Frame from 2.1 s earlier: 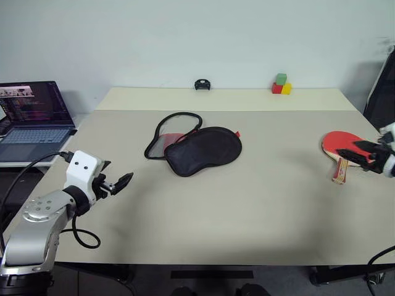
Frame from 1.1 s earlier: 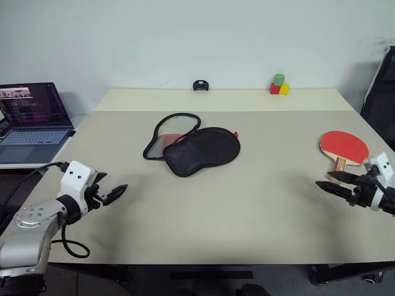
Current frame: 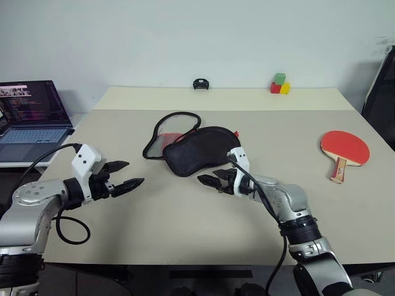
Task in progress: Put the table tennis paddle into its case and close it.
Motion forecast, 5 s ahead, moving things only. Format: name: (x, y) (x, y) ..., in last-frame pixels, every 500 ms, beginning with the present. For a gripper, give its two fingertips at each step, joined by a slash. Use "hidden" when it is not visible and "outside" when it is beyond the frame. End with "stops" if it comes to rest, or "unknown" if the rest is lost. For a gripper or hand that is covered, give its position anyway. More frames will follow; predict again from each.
red and black paddle case: (191, 146) (191, 146) (187, 146) (186, 145) (186, 147) (204, 154) (222, 161) (234, 165) (239, 164) (243, 163) (246, 163)
white plush zipper charm: hidden hidden hidden hidden hidden hidden hidden (200, 142) (204, 142) (208, 142) (210, 142)
left gripper: (144, 179)/(130, 163) (148, 175)/(134, 159) (151, 171)/(138, 154) (151, 172)/(137, 155) (162, 178)/(150, 160) (174, 178)/(163, 159) (186, 179)/(176, 158) (194, 179)/(185, 157) (196, 178)/(188, 156) (199, 176)/(191, 154) (202, 175)/(194, 153)
right gripper: (197, 177)/(212, 171) (193, 173)/(208, 170) (184, 166)/(196, 163) (194, 163)/(202, 161) (195, 162)/(199, 159) (222, 169)/(226, 166) (248, 176)/(253, 173) (267, 180)/(271, 177) (272, 178)/(276, 175) (278, 175)/(281, 172) (284, 170)/(289, 167)

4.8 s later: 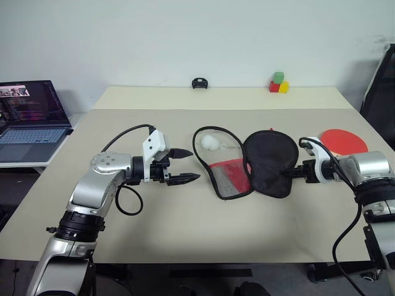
red table tennis paddle: (343, 152) (343, 152) (343, 152) (340, 151) (336, 148) (337, 155) (335, 171) (329, 180) (326, 180) (324, 180) (328, 148)
left gripper: (201, 176)/(193, 154) (204, 174)/(197, 152) (209, 171)/(202, 149) (217, 169)/(210, 145) (226, 166)/(221, 141) (224, 167)/(219, 143) (227, 170)/(222, 146) (228, 172)/(224, 147) (227, 171)/(222, 147) (223, 170)/(217, 147) (213, 169)/(207, 147)
right gripper: (281, 173)/(285, 171) (294, 165)/(304, 158) (312, 156)/(327, 144) (320, 156)/(336, 144) (322, 162)/(335, 154) (336, 174)/(345, 169) (340, 196)/(348, 182) (333, 203)/(346, 184) (326, 199)/(343, 179) (327, 198)/(339, 189) (332, 166)/(342, 162)

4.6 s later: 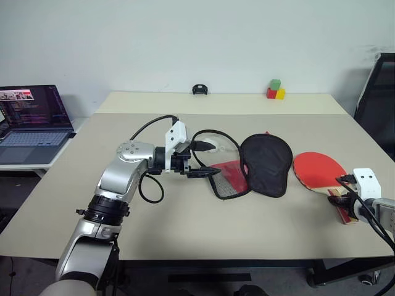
red table tennis paddle: (323, 179) (330, 140) (275, 144) (270, 150) (263, 152) (266, 153) (266, 154) stops
left gripper: (222, 170)/(216, 147) (211, 169)/(204, 147) (209, 168)/(202, 146) (207, 167)/(201, 146) (208, 167)/(201, 146) (208, 168)/(201, 147) (208, 169)/(201, 147) (208, 169)/(201, 147) (203, 169)/(194, 150) (200, 169)/(189, 152) (207, 170)/(197, 154)
right gripper: (328, 198)/(338, 191) (333, 158)/(343, 155) (276, 162)/(285, 158) (270, 167)/(279, 163) (264, 170)/(274, 166) (264, 171)/(274, 166) (259, 169)/(273, 162) (254, 168)/(272, 158) (256, 167)/(276, 159) (268, 162)/(287, 153) (271, 157)/(287, 145)

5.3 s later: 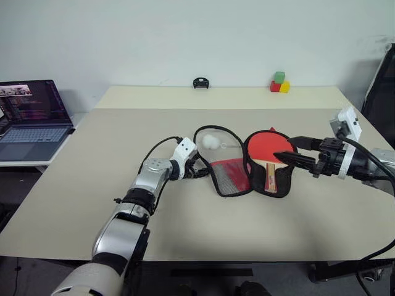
red table tennis paddle: (270, 155) (270, 155) (270, 155) (270, 155) (270, 155) (270, 155) (266, 155) (259, 156) (245, 163) (220, 184) (221, 200)
red and black paddle case: (246, 162) (261, 160) (274, 160) (271, 162) (270, 162) (269, 162) (266, 162) (258, 162) (245, 169) (221, 191) (223, 209)
white plush zipper charm: (210, 142) (210, 142) hidden (210, 142) (210, 142) (210, 142) (208, 143) (204, 143) (201, 143) (200, 148) (196, 159)
left gripper: (212, 170)/(202, 155) (243, 161)/(231, 146) (265, 151)/(252, 134) (234, 150)/(225, 132) (222, 153)/(212, 134) (218, 154)/(207, 134) (216, 155)/(205, 136) (206, 167)/(196, 148) (190, 192)/(183, 172) (183, 218)/(178, 195) (187, 231)/(183, 206)
right gripper: (273, 154)/(287, 140) (282, 155)/(297, 142) (288, 161)/(306, 151) (287, 165)/(301, 161) (283, 166)/(298, 164) (277, 168)/(296, 166) (271, 169)/(288, 167) (262, 170)/(273, 169) (247, 178)/(257, 177) (229, 200)/(236, 197) (232, 217)/(238, 214)

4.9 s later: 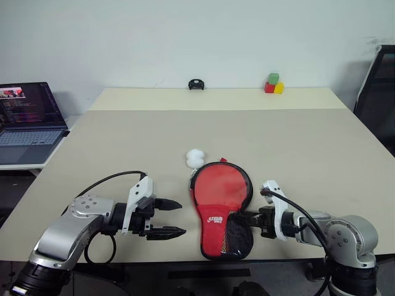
red table tennis paddle: (221, 200) (223, 202) (225, 202) (225, 202) (225, 202) (225, 202) (225, 202) (226, 202) (228, 202) (230, 202) (233, 203)
red and black paddle case: (222, 208) (225, 210) (226, 210) (226, 210) (226, 210) (226, 210) (226, 210) (227, 210) (229, 210) (231, 211) (235, 213)
white plush zipper charm: (196, 158) (197, 160) (198, 161) (198, 161) (198, 161) (198, 161) (199, 161) (201, 161) (207, 157) (217, 152) hidden
left gripper: (186, 231)/(182, 207) (188, 231)/(185, 206) (191, 230)/(186, 205) (193, 207)/(185, 186) (192, 183)/(182, 167) (192, 158)/(178, 147) (202, 162)/(191, 152) (205, 166)/(195, 158) (210, 162)/(201, 155) (223, 156)/(215, 149) (243, 154)/(235, 148)
right gripper: (231, 217)/(237, 214) (235, 219)/(241, 216) (247, 207)/(261, 200) (234, 200)/(247, 186) (224, 201)/(235, 185) (213, 202)/(222, 183) (211, 201)/(220, 183) (210, 200)/(221, 182) (213, 197)/(224, 180) (215, 198)/(227, 181) (218, 200)/(233, 184)

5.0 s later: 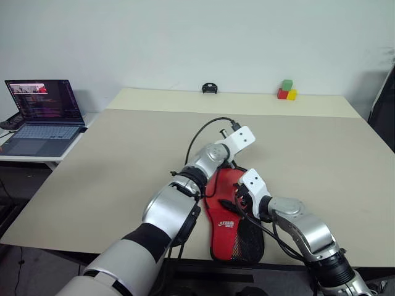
left gripper: (243, 154)/(235, 148) (256, 162)/(247, 151) (250, 164)/(236, 148) (222, 162)/(208, 145) (215, 175)/(206, 156) (228, 189)/(221, 166) (239, 195)/(232, 173) (241, 198)/(234, 175) stops
right gripper: (218, 200)/(233, 184) (218, 201)/(233, 186) (217, 202)/(232, 186) (218, 202)/(232, 186) (229, 195)/(243, 181) (251, 179)/(264, 167) (254, 171)/(269, 160) (251, 149)/(266, 140) (244, 147)/(259, 142) (239, 152)/(254, 148) (239, 154)/(252, 150)

